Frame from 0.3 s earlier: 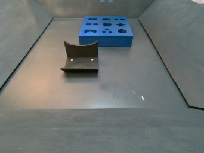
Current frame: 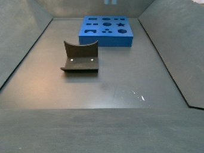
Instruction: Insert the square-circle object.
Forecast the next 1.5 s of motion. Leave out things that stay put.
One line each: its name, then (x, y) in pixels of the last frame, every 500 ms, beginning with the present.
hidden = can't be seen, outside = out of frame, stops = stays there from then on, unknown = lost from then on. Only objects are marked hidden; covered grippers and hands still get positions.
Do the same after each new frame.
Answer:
light blue two-pronged peg: (110, 2) (117, 6) (120, 9) (120, 9)

